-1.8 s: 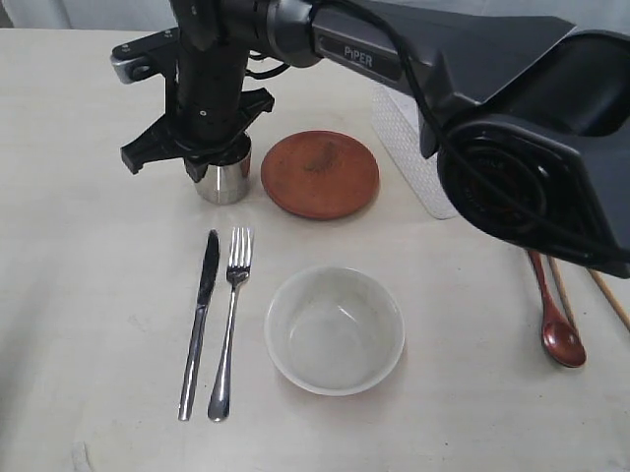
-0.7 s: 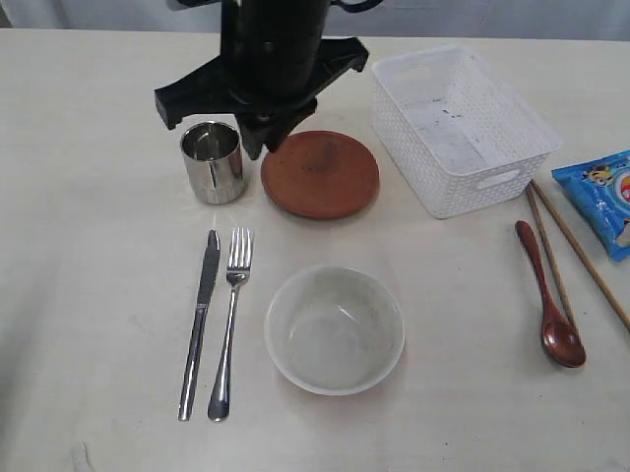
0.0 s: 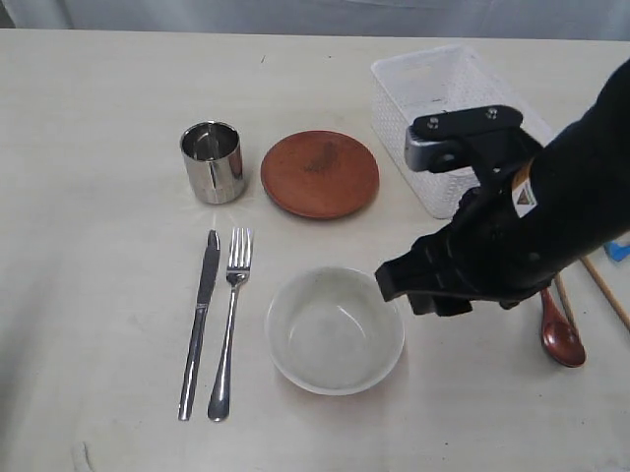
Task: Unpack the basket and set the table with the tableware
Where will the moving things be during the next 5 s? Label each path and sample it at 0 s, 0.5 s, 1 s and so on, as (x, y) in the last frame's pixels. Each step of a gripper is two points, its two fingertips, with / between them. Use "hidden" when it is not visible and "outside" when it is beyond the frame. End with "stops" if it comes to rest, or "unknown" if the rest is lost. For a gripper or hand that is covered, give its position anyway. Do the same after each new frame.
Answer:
white bowl: (335, 330) (334, 322) (332, 314) stops
robot's right gripper: (415, 301)/(467, 287) (374, 322)/(419, 312) (382, 305)/(388, 303) (360, 302)/(403, 293) (311, 234)/(360, 223) (198, 361)/(199, 361) (225, 254)/(225, 254) (259, 241)/(260, 241) (261, 238)/(261, 237) (249, 249)/(250, 249) (240, 248)/(240, 248)

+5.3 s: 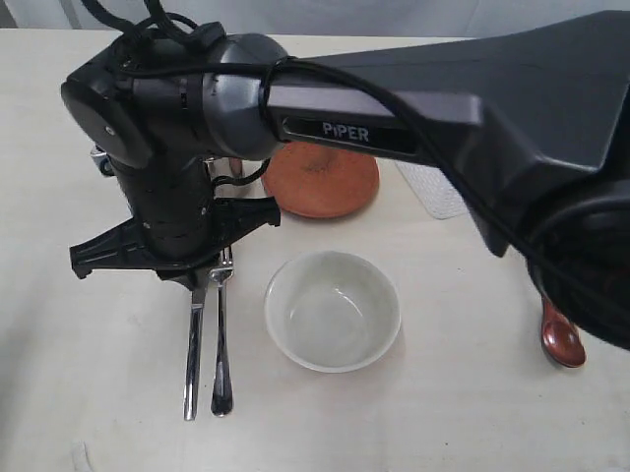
robot's right gripper: (197, 279)/(198, 279) (224, 285)/(225, 285) (233, 317)/(233, 317) (229, 336)/(230, 336) (222, 335)/(222, 335) (304, 221)/(321, 216) (548, 281)/(573, 280) (524, 288)/(564, 280) (524, 261)/(562, 256) (517, 254)/(550, 251) (517, 270)/(550, 266)

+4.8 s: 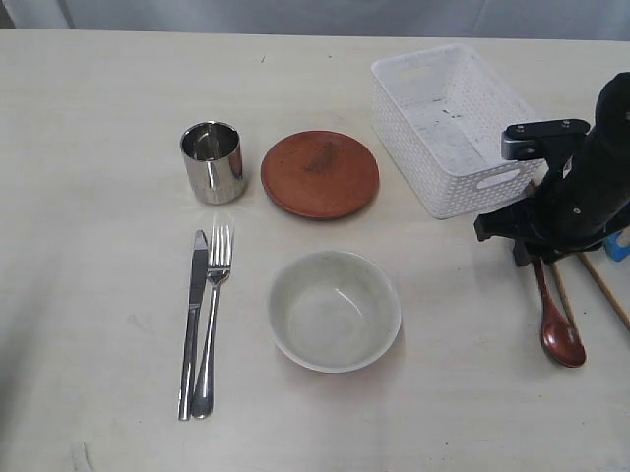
red-brown wooden spoon: (549, 298) (549, 298) (557, 313) (474, 273) (380, 230) (324, 225) (315, 252) (315, 273) (315, 281) stops
robot's right gripper: (519, 260)/(546, 258) (514, 273)/(547, 269) (529, 280)/(542, 279) (499, 230)/(512, 230) (349, 200)/(362, 196) (285, 181)/(298, 175) (288, 223)/(300, 216) (291, 245)/(302, 237) (275, 219)/(309, 194) (628, 143)/outside outside

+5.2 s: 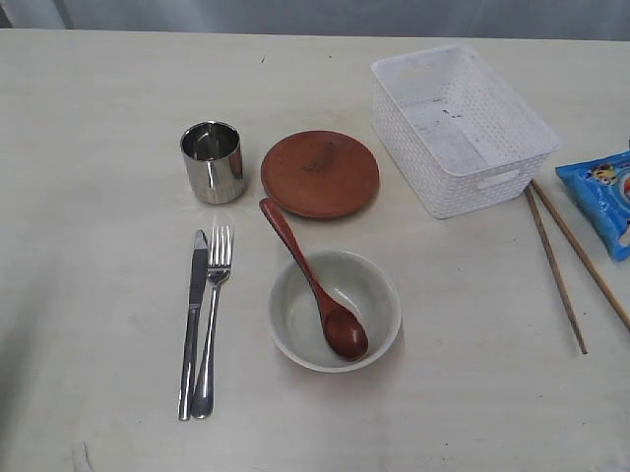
blue chip bag: (616, 199) (610, 197) (606, 197) (606, 197) (592, 183) (523, 109) (453, 35) (390, 51) (331, 129) (314, 155) (314, 159)
robot's right gripper: outside outside outside (617, 191)/outside outside outside outside (364, 71)/(364, 71) (344, 113)/(344, 113) (326, 130)/(340, 129) (349, 134)/(390, 123)

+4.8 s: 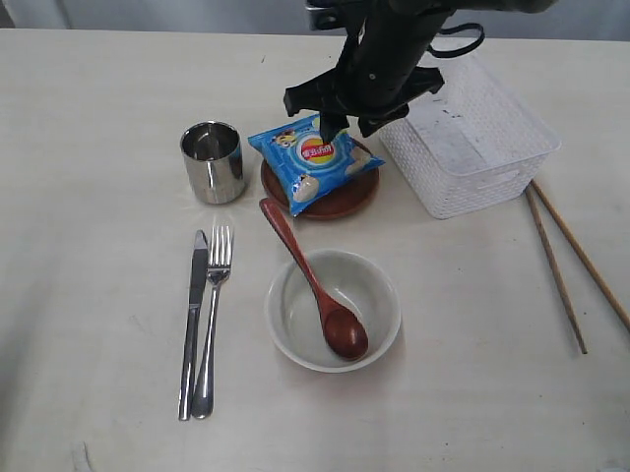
wooden chopstick: (584, 259) (584, 259) (584, 259) (584, 259) (590, 260) (619, 257) (442, 231) (328, 251) (317, 294) (311, 311) (313, 318)
robot's right gripper: (324, 138)/(363, 131) (450, 122)/(499, 109) (581, 243)/(628, 236) (569, 245)/(605, 235) (577, 253)/(592, 249) (614, 260)/(620, 259) (502, 158)/(508, 162) (318, 223)/(324, 226) (329, 272)/(335, 275) (312, 281)/(319, 283) (280, 270)/(325, 281)

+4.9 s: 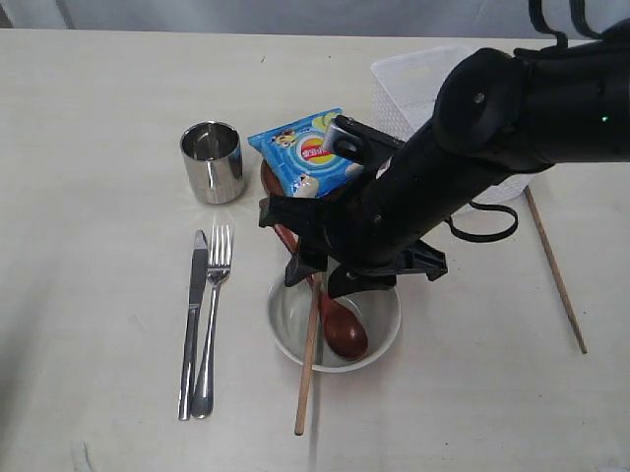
wooden chopstick: (555, 268) (555, 268) (555, 268) (555, 268) (528, 260) (493, 250) (459, 239) (366, 294) (337, 299) (323, 303) (325, 309)
robot's right gripper: (288, 276)/(332, 289) (407, 233)/(458, 225) (562, 221)/(613, 225) (527, 246)/(570, 246) (553, 258)/(558, 257) (587, 250)/(592, 250) (477, 200)/(482, 201) (357, 261)/(362, 263) (338, 261)/(343, 263) (324, 275)/(329, 277) (326, 271)/(331, 273)

